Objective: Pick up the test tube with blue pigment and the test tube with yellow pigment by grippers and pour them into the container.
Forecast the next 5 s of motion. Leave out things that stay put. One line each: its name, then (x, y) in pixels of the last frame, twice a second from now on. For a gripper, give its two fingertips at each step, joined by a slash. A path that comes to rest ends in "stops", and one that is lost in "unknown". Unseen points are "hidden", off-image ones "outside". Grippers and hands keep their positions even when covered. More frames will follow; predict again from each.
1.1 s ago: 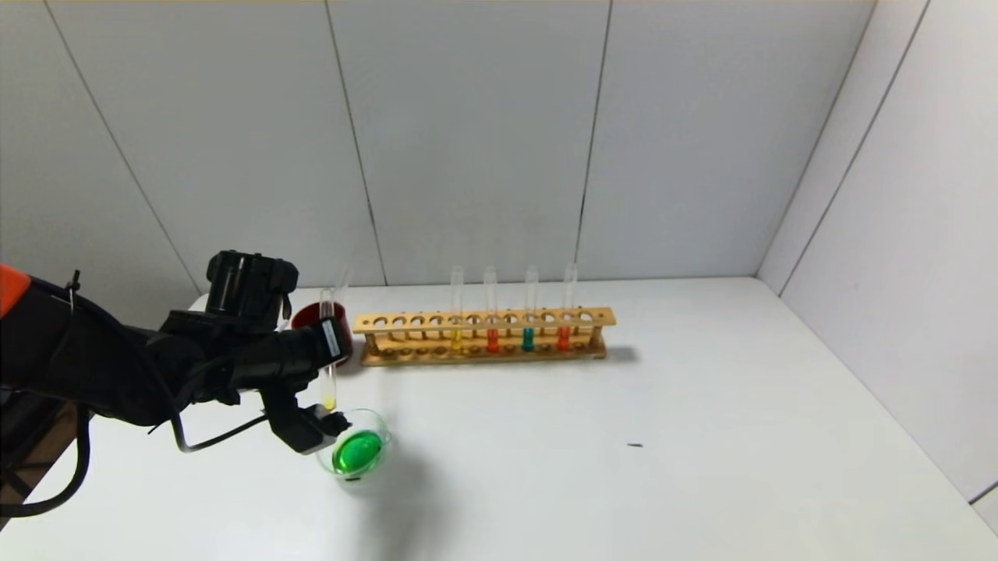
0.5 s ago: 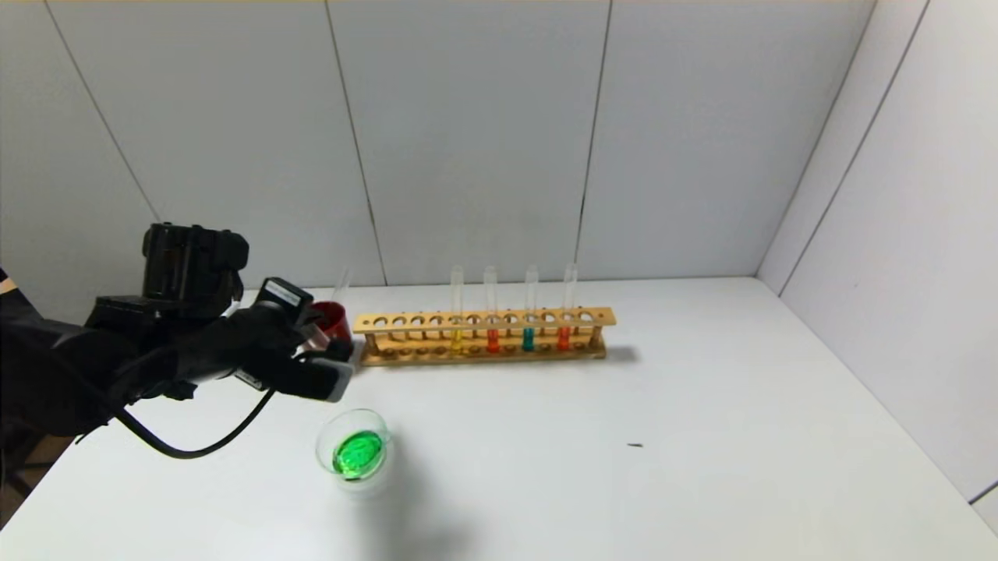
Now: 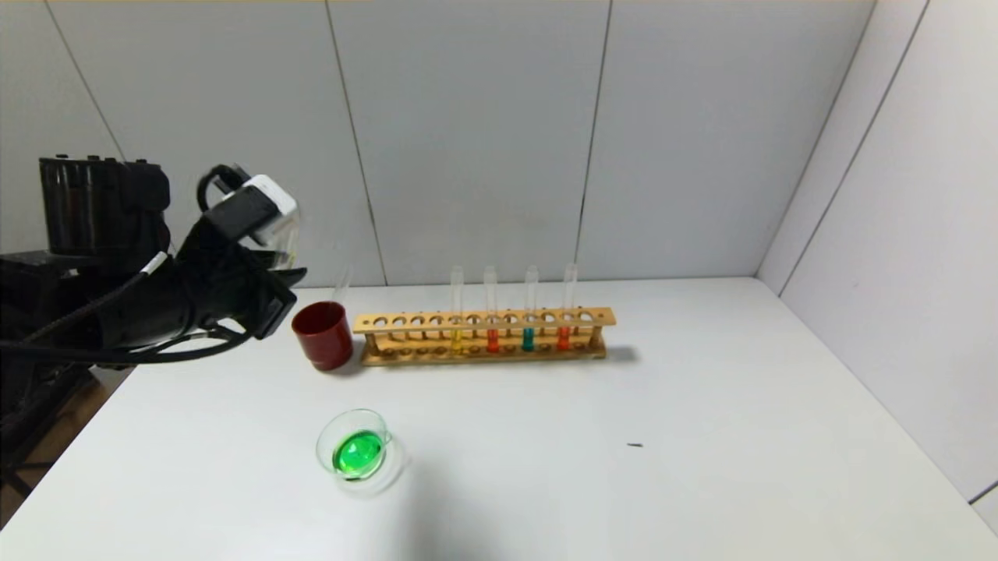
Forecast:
test tube with yellow residue: (289, 242) (289, 244) (291, 258) (297, 275) (303, 290) (309, 302) (320, 310) (330, 317) stops
robot's left gripper: (288, 251)/(298, 259) (293, 236)/(304, 238) (302, 254)/(312, 256) (301, 268)/(310, 269) (309, 282)/(318, 283) (312, 288)/(321, 290) (299, 288)/(334, 293) (277, 269)/(334, 277) (258, 235)/(318, 243) (210, 168)/(282, 176) outside/(88, 89)

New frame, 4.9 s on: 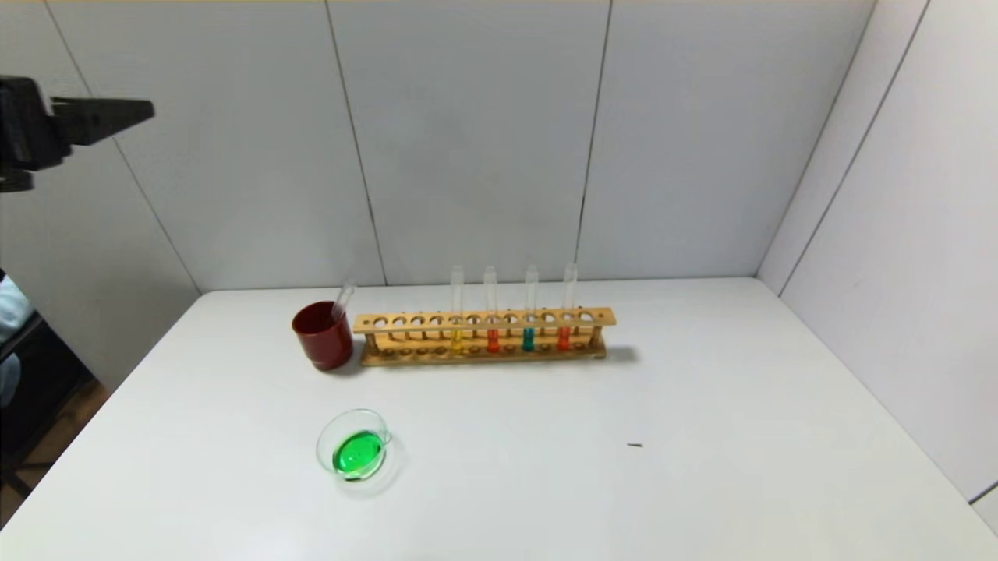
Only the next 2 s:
robot's left gripper: (18, 87)/(131, 95) outside outside outside outside

